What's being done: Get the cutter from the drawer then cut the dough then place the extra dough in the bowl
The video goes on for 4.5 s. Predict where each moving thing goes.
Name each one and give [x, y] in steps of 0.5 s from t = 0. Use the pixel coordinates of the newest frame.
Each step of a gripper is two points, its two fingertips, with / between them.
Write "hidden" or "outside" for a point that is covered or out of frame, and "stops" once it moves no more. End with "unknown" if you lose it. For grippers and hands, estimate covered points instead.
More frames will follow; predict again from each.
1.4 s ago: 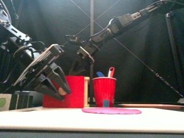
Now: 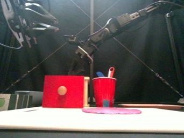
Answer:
round metal cutter with handle: hidden hidden hidden hidden hidden [60, 77] [70, 64] [113, 60] [139, 81] [152, 98]
robot's left gripper: [54, 33]/[51, 20] [43, 32]/[42, 30] [43, 33]/[41, 31] [42, 34]/[40, 32] [41, 37]/[40, 35] [40, 41]/[39, 39] [39, 45]/[37, 43] [40, 47]/[38, 45] [43, 51]/[43, 49] [46, 50]/[46, 49]
robot's right gripper: [70, 74]/[70, 75] [67, 58]/[68, 59] [67, 68]/[69, 70] [66, 76]/[68, 78] [67, 83]/[69, 83] [60, 66]/[61, 67] [71, 49]/[71, 50] [113, 44]/[112, 46] [140, 70]/[139, 71] [148, 81]/[145, 82]

